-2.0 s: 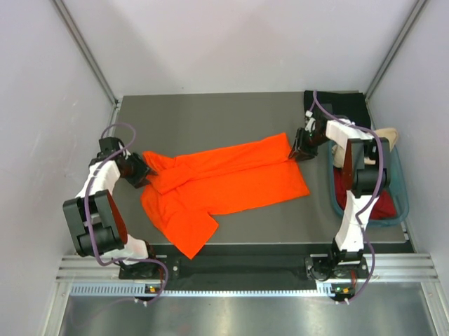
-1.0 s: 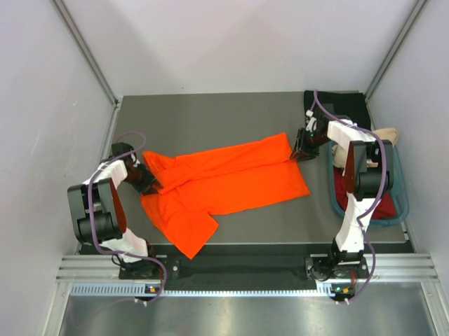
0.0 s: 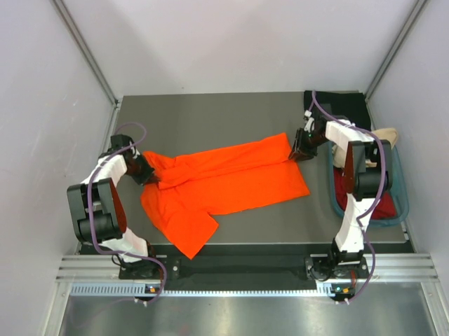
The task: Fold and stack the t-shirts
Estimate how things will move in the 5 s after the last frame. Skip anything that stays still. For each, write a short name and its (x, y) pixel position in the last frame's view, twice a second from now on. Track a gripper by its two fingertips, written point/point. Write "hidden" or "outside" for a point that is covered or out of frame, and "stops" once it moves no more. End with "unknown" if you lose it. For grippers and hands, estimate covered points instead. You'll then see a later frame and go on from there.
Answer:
orange t-shirt: (217, 187) (217, 187) (217, 187) (217, 187) (216, 185) (216, 179) (215, 170) (215, 168) (216, 167) (216, 167) (219, 163)
robot's left gripper: (159, 180)/(159, 180) (159, 176)/(159, 176) (159, 177)/(159, 177) (159, 177)/(159, 177) (152, 152)/(152, 152) (151, 134)/(151, 134) (147, 120)/(147, 120) (150, 111)/(150, 111) (156, 103)/(156, 103) (163, 106)/(163, 106) (159, 105)/(159, 105)
robot's right gripper: (290, 159)/(294, 161) (289, 160)/(294, 162) (289, 159)/(293, 160) (290, 159)/(292, 160) (290, 140)/(290, 140) (283, 121)/(283, 121) (279, 102)/(279, 102) (280, 104)/(280, 104) (281, 108)/(281, 108) (282, 106)/(282, 106) (285, 106)/(285, 106)

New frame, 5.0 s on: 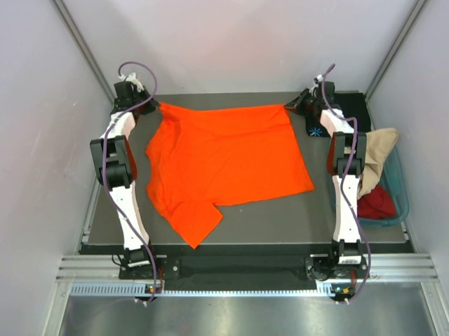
orange t-shirt: (219, 162) (222, 158) (224, 152) (225, 156) (225, 160) (226, 164) stops
robot's left gripper: (159, 105)/(159, 105) (160, 102)/(160, 102) (162, 101)/(162, 101) (166, 100)/(166, 100) (172, 122)/(172, 122) (171, 136)/(171, 136) (172, 149)/(172, 149) (172, 154)/(172, 154) (160, 158)/(168, 155) (157, 140)/(167, 134) (162, 144)/(169, 136)
robot's right gripper: (285, 107)/(285, 107) (285, 98)/(285, 98) (286, 92)/(286, 92) (289, 106)/(289, 106) (294, 113)/(294, 113) (296, 126)/(296, 126) (299, 131)/(299, 131) (299, 135)/(299, 135) (300, 137)/(301, 137) (298, 131)/(301, 133) (298, 132)/(301, 134)

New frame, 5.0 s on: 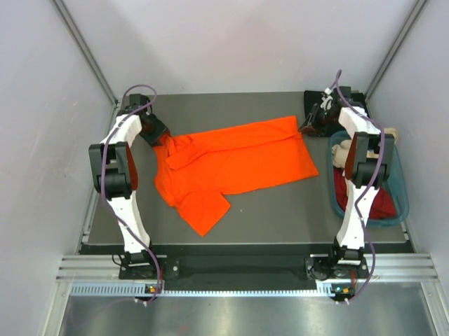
orange t-shirt: (226, 166) (226, 166) (226, 166) (226, 166) (226, 166) (226, 166) (226, 166) (225, 166) (225, 166) (218, 164) (213, 162)
robot's left gripper: (162, 144)/(169, 137) (165, 139)/(168, 136) (167, 139)/(167, 139) (159, 137)/(159, 137) (159, 144)/(159, 144) (152, 146)/(155, 142) (153, 148)/(158, 141) (152, 157)/(162, 146) (153, 154)/(159, 148) (154, 149)/(154, 149) (142, 144)/(147, 141)
robot's right gripper: (298, 132)/(301, 133) (298, 133)/(301, 135) (291, 127)/(292, 128) (289, 115)/(289, 115) (288, 115)/(288, 115) (289, 114)/(289, 114) (290, 116)/(290, 117) (295, 112)/(297, 113) (295, 124)/(296, 125) (295, 125)/(297, 126) (290, 134)/(292, 135)

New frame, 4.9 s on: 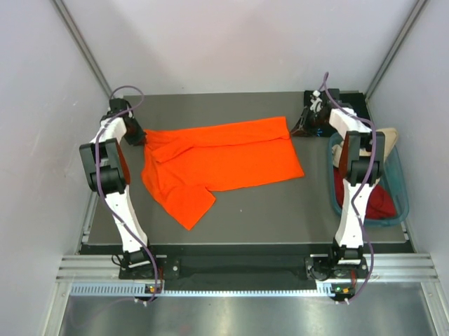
robot's left gripper: (144, 144)/(146, 143) (145, 147)/(150, 143) (163, 162)/(165, 160) (161, 162)/(165, 158) (164, 151)/(168, 147) (161, 143)/(168, 137) (175, 137)/(184, 135) (180, 136)/(189, 135) (176, 135)/(184, 135) (180, 137)/(184, 136) (184, 144)/(184, 144)
robot's right gripper: (290, 134)/(292, 136) (284, 141)/(286, 143) (286, 138)/(287, 138) (288, 134)/(289, 134) (283, 125)/(284, 125) (281, 141)/(282, 141) (284, 129)/(284, 130) (283, 135)/(284, 136) stops

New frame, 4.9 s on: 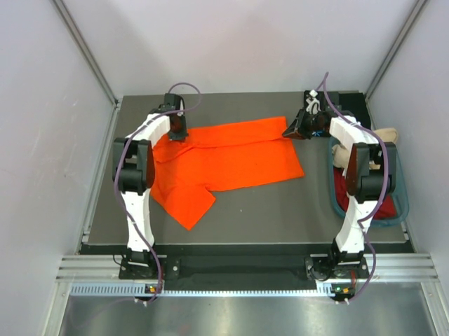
robot's left gripper: (184, 141)/(184, 141) (188, 166)/(191, 165) (169, 146)/(181, 141) (143, 151)/(160, 142) (147, 140)/(157, 136) (143, 144)/(145, 142) (138, 139)/(146, 134) (157, 154)/(160, 152) (143, 154)/(157, 147) (168, 193)/(183, 189) (163, 213)/(175, 203)
robot's right gripper: (282, 136)/(283, 136) (281, 138)/(282, 139) (281, 140)/(282, 140) (281, 140)/(282, 141) (281, 141)/(282, 142) (280, 132)/(281, 132) (277, 124)/(278, 124) (276, 137)/(276, 138) (281, 138)/(283, 139) (283, 141)/(288, 142) (287, 173)/(292, 174)

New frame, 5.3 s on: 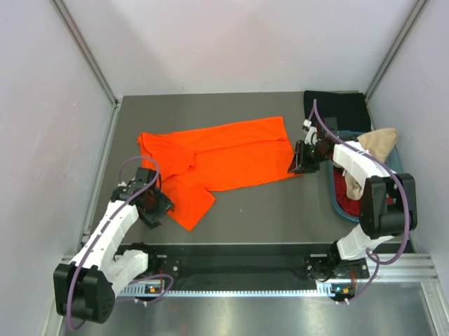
robot's left gripper: (160, 223)/(172, 211) (160, 223)/(171, 212) (163, 214)/(171, 207) (168, 211)/(171, 209) (171, 208)/(171, 208) (171, 207)/(171, 207) (171, 205)/(171, 205) (171, 205)/(171, 205) (168, 191)/(168, 191) (165, 173)/(165, 173) (156, 172)/(156, 172)
robot's right gripper: (290, 171)/(295, 172) (293, 178)/(299, 179) (297, 176)/(302, 178) (299, 175)/(304, 177) (303, 174)/(308, 176) (302, 177)/(307, 179) (301, 172)/(305, 174) (303, 173)/(303, 173) (303, 171)/(303, 171) (299, 158)/(299, 158) (300, 158)/(300, 158)

